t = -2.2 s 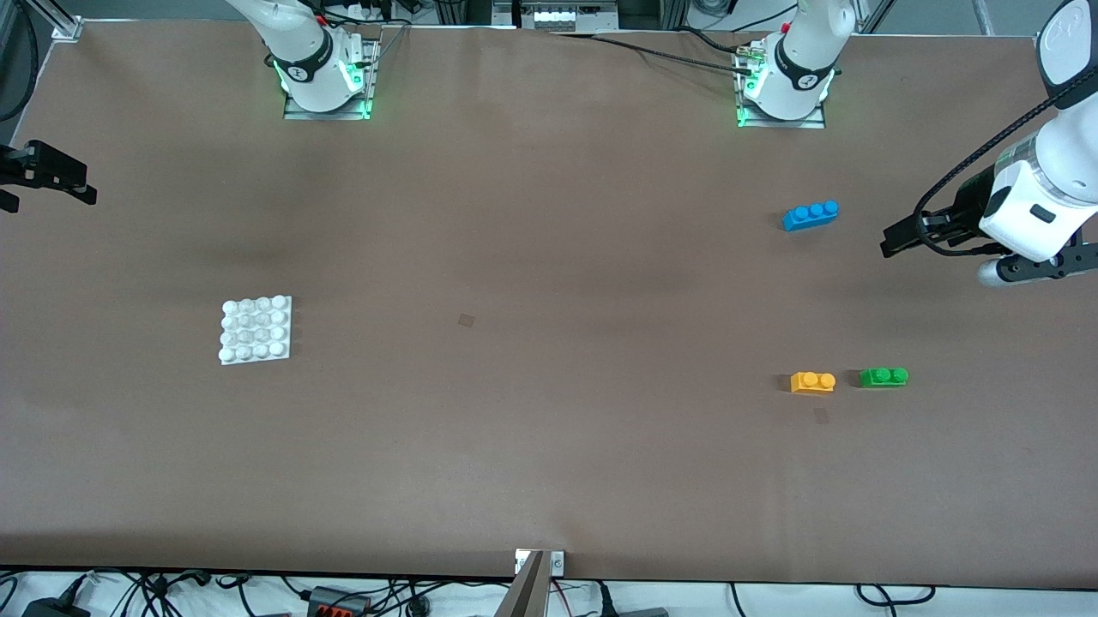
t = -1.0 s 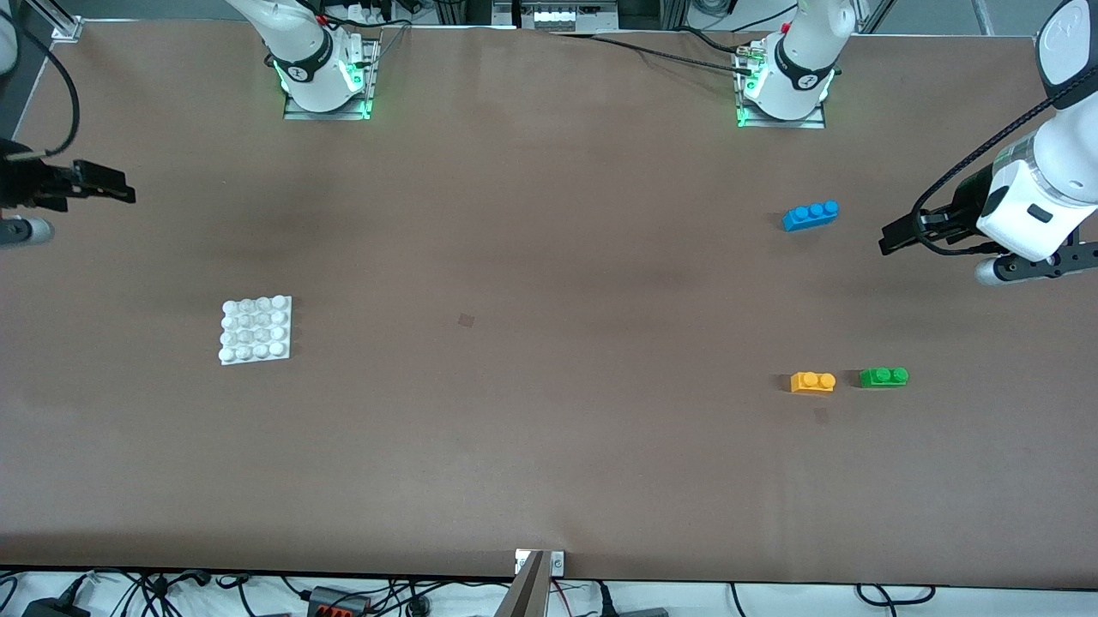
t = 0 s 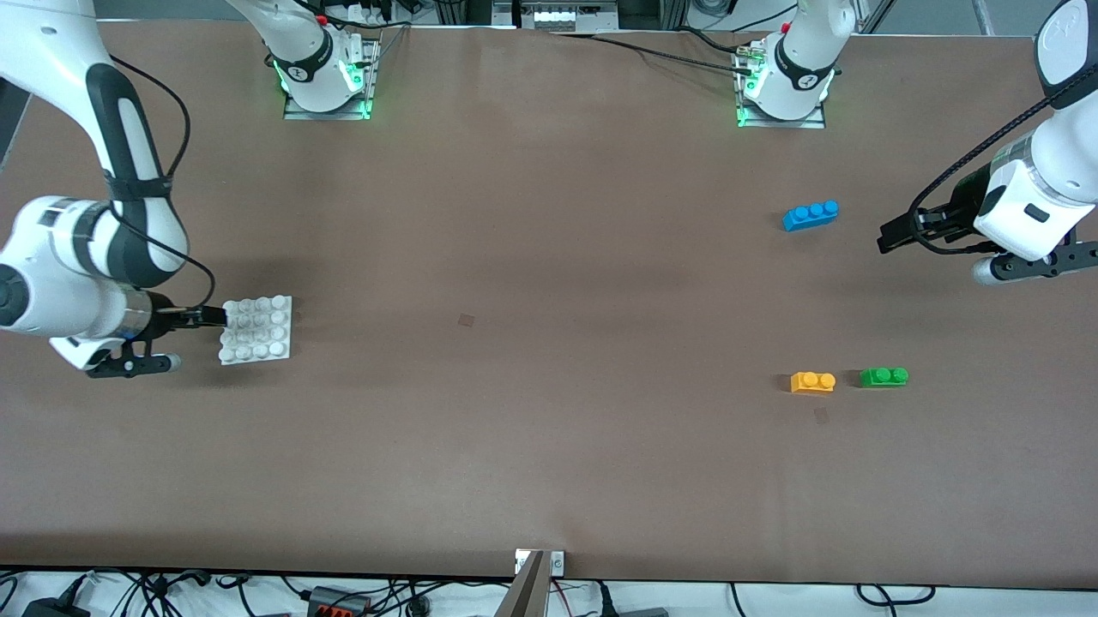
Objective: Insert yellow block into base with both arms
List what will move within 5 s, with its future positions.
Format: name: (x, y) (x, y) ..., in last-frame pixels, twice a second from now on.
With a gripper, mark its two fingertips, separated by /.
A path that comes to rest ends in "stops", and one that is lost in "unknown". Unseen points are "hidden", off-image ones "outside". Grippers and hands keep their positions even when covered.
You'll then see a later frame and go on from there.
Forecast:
white studded base: (256, 329) (256, 329) (255, 329) (254, 329) (257, 328) (299, 320) (367, 308) (446, 298) (518, 290) (572, 280) (589, 276)
robot's left gripper: (881, 247)/(940, 238) (881, 254)/(940, 245) (822, 324)/(873, 317) (794, 359)/(841, 355) (789, 368)/(836, 373) (798, 374)/(846, 382) (796, 375)/(843, 382) (795, 377)/(841, 383) (791, 379)/(836, 385) (790, 380)/(832, 386) (793, 383)/(825, 388)
robot's right gripper: (172, 325)/(221, 321) (210, 327)/(248, 326) (217, 332)/(248, 331) (218, 332)/(244, 331) (220, 332)/(245, 330) (263, 322)/(288, 318) (333, 313)/(357, 310) (411, 298)/(436, 297) (490, 288)/(513, 289) (541, 276)/(565, 277) (557, 271)/(583, 273)

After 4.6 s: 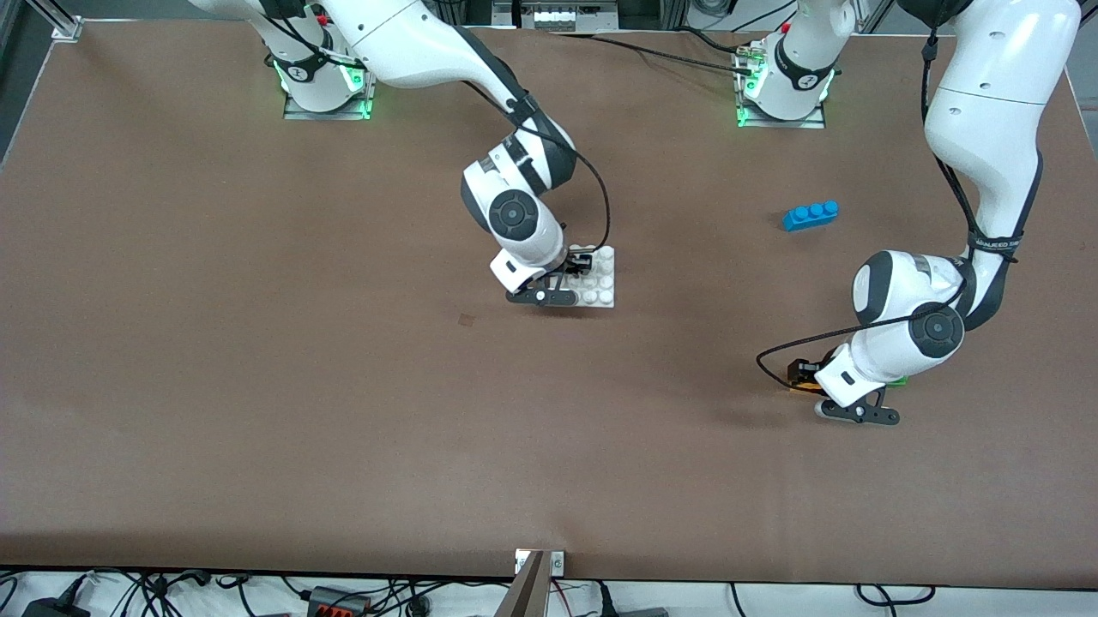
yellow block: (813, 382) (813, 382) (725, 339) hidden hidden hidden hidden hidden hidden hidden hidden
robot's left gripper: (793, 382)/(828, 387) (790, 382)/(822, 386) (735, 348)/(769, 352) (617, 291)/(651, 293) (568, 270)/(599, 271) (574, 264)/(605, 267) (578, 263)/(609, 266) (579, 260)/(610, 262) (575, 258)/(606, 261) (576, 260)/(606, 262) (573, 267)/(614, 268)
robot's right gripper: (551, 273)/(575, 274) (551, 268)/(581, 269) (435, 246)/(478, 248) (219, 224)/(282, 219) (83, 194)/(153, 184) (82, 210)/(154, 200) (90, 206)/(159, 204) (93, 197)/(161, 196) stops

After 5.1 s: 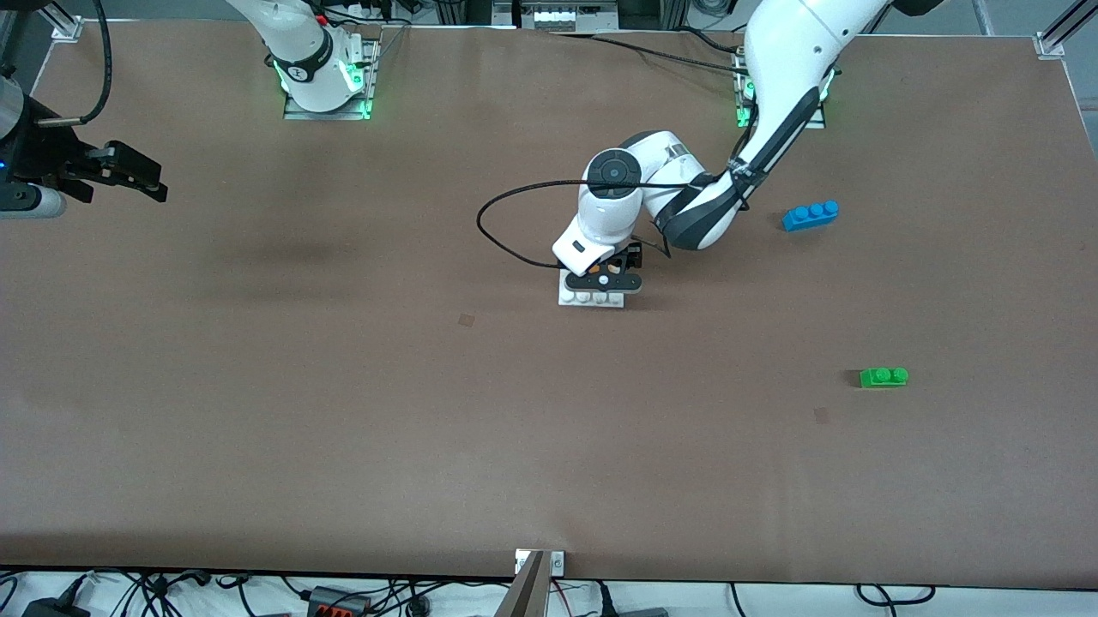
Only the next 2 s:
robot's left gripper: (574, 270)/(619, 271) (663, 328)/(714, 327) (824, 346)/(882, 351) (912, 257)/(982, 256) (896, 233)/(964, 234)
robot's right gripper: (93, 196)/(161, 196) (89, 197)/(158, 197) (93, 193)/(160, 199) (88, 196)/(155, 203) (77, 210)/(145, 217)

